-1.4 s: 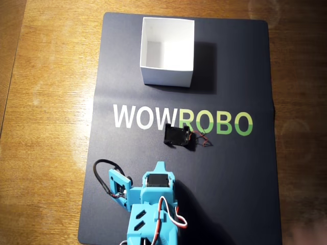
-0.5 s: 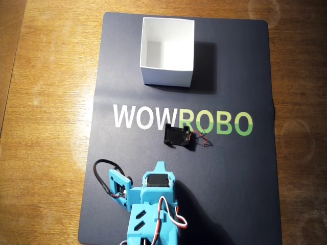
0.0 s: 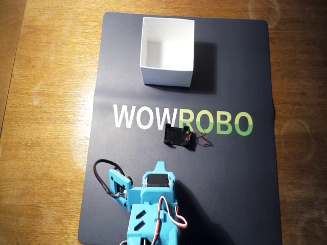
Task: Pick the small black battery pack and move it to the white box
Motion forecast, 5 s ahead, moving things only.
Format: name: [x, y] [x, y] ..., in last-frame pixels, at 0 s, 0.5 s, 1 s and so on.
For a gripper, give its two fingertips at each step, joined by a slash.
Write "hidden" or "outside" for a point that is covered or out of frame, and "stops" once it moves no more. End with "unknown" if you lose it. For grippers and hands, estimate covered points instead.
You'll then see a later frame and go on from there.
light blue robot gripper: [161, 162]/[161, 165] [161, 162]/[161, 165] [161, 162]/[161, 165] [161, 162]/[161, 165] [161, 162]/[161, 165] [159, 145]/[160, 150] [162, 138]/[164, 149] [165, 130]/[167, 150] [167, 125]/[168, 150] [168, 125]/[169, 150] [171, 125]/[171, 150]

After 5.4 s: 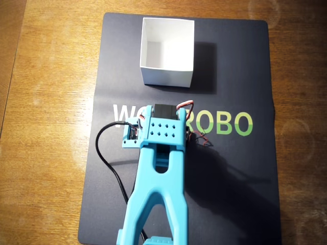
small black battery pack: [177, 135] [177, 139] [177, 142] [178, 146] [178, 146] hidden hidden hidden hidden hidden hidden
light blue robot gripper: [171, 126]/[171, 150] [171, 130]/[170, 151] [171, 134]/[170, 151] [172, 137]/[171, 154] [172, 138]/[171, 155] [170, 123]/[170, 140] [165, 103]/[166, 121] [154, 73]/[156, 92] [156, 37]/[158, 56] [163, 36]/[166, 54] [166, 41]/[169, 60]

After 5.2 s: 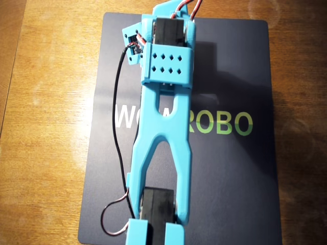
light blue robot gripper: [166, 42]/[170, 63] [165, 47]/[168, 76] [165, 52]/[166, 89] [164, 80]/[164, 115] [161, 143]/[164, 161] [154, 119]/[159, 166] [156, 139]/[161, 174] [161, 168]/[161, 171] stops

